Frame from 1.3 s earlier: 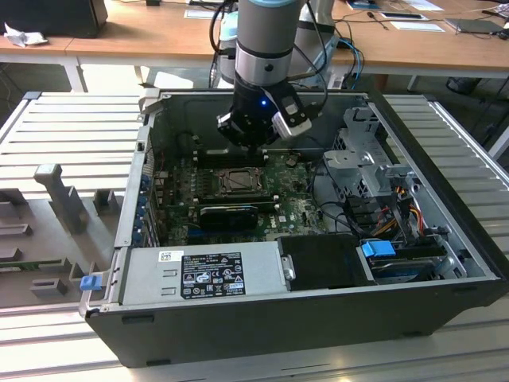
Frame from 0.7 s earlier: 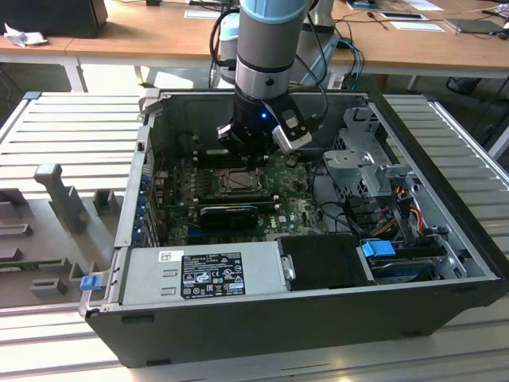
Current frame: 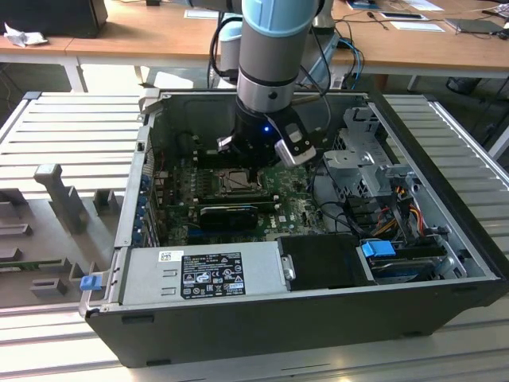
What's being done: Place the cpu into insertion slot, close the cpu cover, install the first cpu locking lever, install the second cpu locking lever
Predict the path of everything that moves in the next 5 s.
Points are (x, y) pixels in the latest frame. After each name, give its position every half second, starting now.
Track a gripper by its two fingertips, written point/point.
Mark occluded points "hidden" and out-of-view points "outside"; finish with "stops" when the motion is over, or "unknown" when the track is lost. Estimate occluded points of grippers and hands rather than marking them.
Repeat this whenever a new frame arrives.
metal cpu locking lever: (258, 182) (257, 183) (252, 185) (248, 187) (245, 189) (243, 190) (242, 191) stops
gripper: (252, 180)/(251, 180) (251, 183)/(250, 183) (242, 184)/(241, 184) (234, 185)/(234, 185) (231, 189)/(231, 189) (226, 190)/(225, 190) (223, 192)/(222, 192) (222, 194)/(222, 194) (220, 194)/(220, 194) stops

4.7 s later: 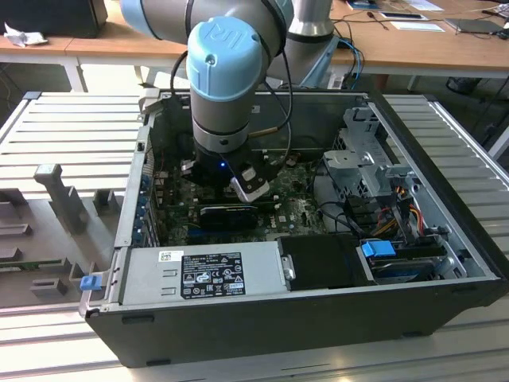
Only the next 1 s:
gripper: (219, 193)/(219, 193) (218, 188)/(218, 188) (218, 181)/(218, 181)

